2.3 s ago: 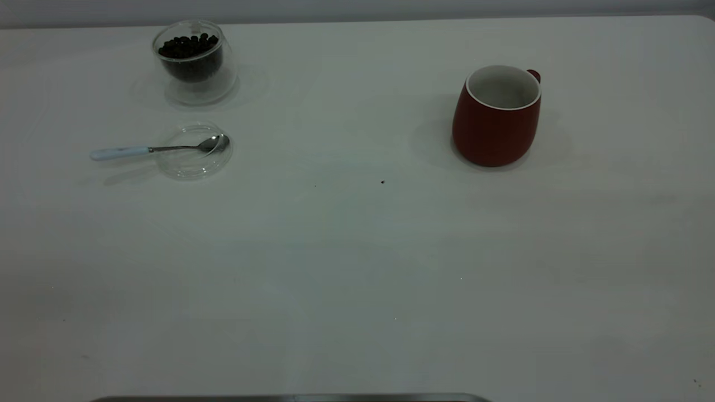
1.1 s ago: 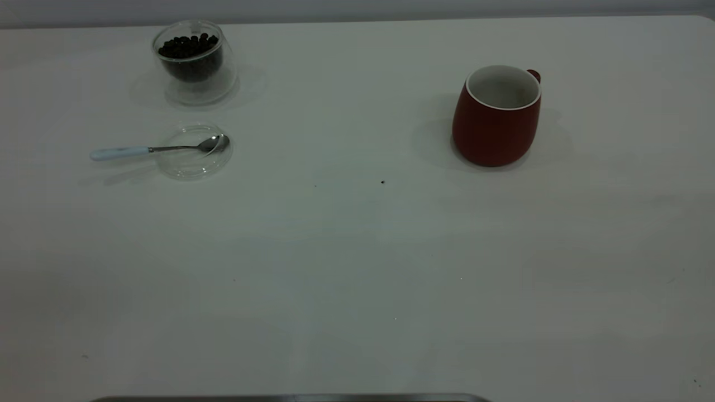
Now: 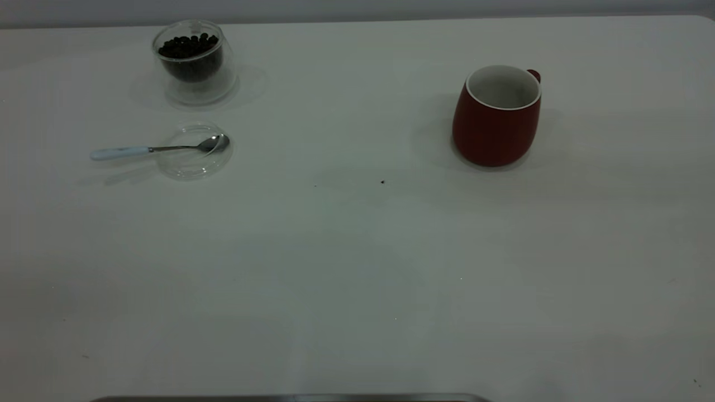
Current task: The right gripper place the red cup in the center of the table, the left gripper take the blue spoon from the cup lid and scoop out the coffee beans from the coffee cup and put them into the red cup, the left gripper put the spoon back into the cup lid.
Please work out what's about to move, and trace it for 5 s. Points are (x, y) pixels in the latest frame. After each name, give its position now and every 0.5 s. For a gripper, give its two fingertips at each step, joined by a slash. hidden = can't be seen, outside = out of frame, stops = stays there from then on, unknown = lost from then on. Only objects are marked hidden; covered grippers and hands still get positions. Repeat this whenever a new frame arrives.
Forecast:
red cup: (496, 115) (496, 115) (496, 115) (496, 115) (473, 112) (446, 110) (409, 114) (373, 119) (365, 119) stops
robot's right gripper: outside outside (704, 100)/outside (608, 116)/(626, 78) (545, 115)/(558, 76) (479, 121)/(489, 81) (401, 123)/(411, 81) outside outside outside outside

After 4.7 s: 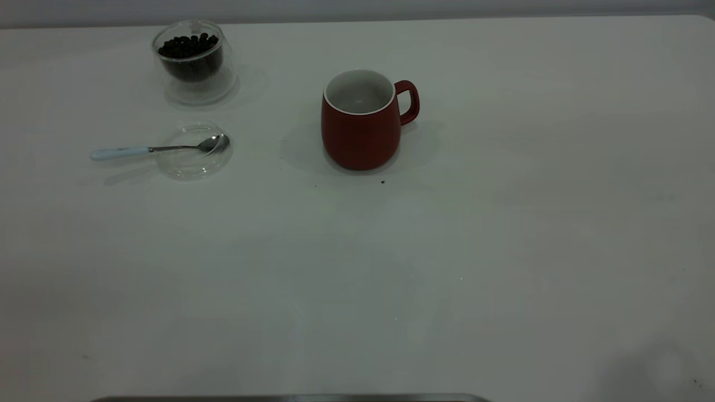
robot's left gripper: outside outside outside outside outside outside outside outside outside outside outside/(4, 113)

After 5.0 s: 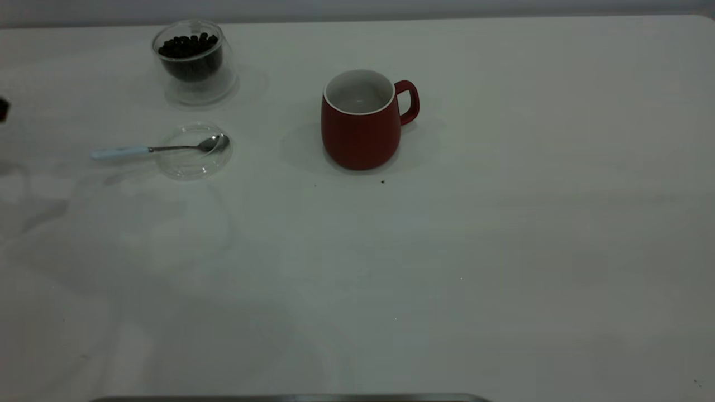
blue-handled spoon: (160, 148) (160, 148) (160, 148) (161, 148) (162, 148) (164, 146) (161, 140) (142, 115) (124, 49) (144, 6) (139, 29)
robot's left gripper: outside/(4, 113) (50, 170)/(62, 140) (89, 172)/(92, 142) (99, 170)/(103, 141) (131, 157)/(136, 129) (134, 155)/(137, 140) (130, 149)/(131, 142) (112, 132)/(113, 125) (71, 34)/(71, 26) outside (98, 13)/(103, 13)

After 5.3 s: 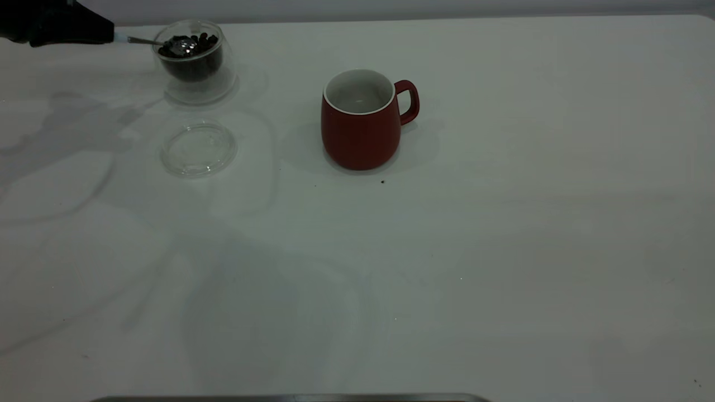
blue-handled spoon: (136, 41) (146, 47) (151, 53) (131, 55) (120, 51) (111, 49) (101, 46) (103, 36) (109, 26) (134, 35) (186, 44)
glass cup of coffee beans: (194, 61) (194, 61) (194, 62) (178, 65) stops
spoonful of coffee beans: (189, 49) (190, 48) (191, 51) (173, 52) (164, 52) (159, 50) (154, 47) (162, 36) (173, 25) (199, 35) (251, 47)
robot's left gripper: (109, 35)/(114, 34) (118, 43)/(122, 38) (127, 53)/(130, 46) (105, 55)/(108, 47) (96, 51)/(98, 43) (80, 50)/(82, 41) (71, 48)/(72, 39) (71, 38)/(72, 28) (75, 30)/(74, 20) (93, 40)/(92, 30) (149, 44)/(149, 34)

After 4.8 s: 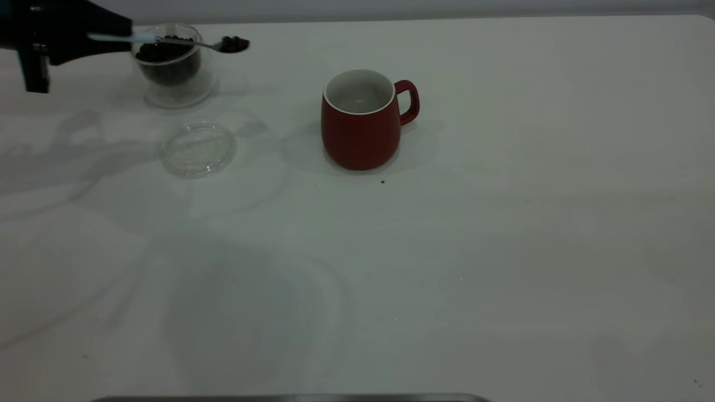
blue-handled spoon: (169, 41) (223, 50) (258, 62) (283, 75) (292, 74) (299, 70) (298, 68) (205, 82) (112, 96) (111, 117) (146, 120)
spoonful of coffee beans: (234, 44) (288, 55) (320, 71) (342, 84) hidden hidden hidden hidden hidden hidden hidden
robot's left gripper: (130, 43)/(130, 33) (185, 47)/(186, 38) (221, 57)/(223, 48) (248, 66)/(250, 58) (276, 75)/(279, 69) (277, 70)/(279, 69) (255, 57)/(257, 53) (84, 13)/(84, 5) (24, 84)/(25, 76) (76, 123)/(77, 115) (112, 115)/(114, 108)

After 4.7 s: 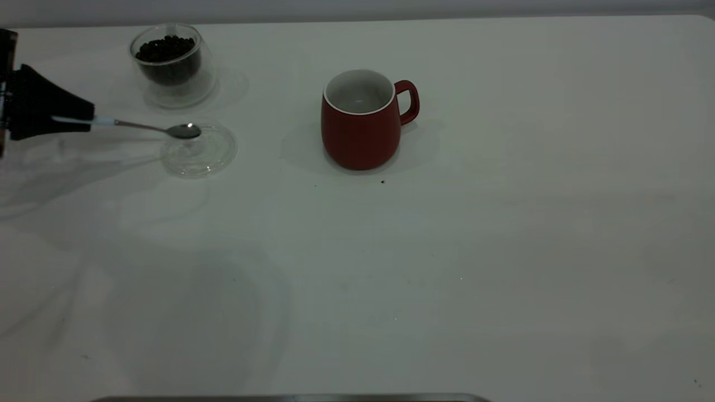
blue-handled spoon: (126, 125) (155, 118) (159, 128) (163, 138) (167, 146) stops
robot's left gripper: (91, 122)/(93, 115) (122, 115)/(124, 108) (124, 118)/(126, 111) (122, 139)/(125, 133) (138, 145)/(141, 137) (132, 154)/(145, 133) (71, 79)/(94, 70) outside outside outside outside

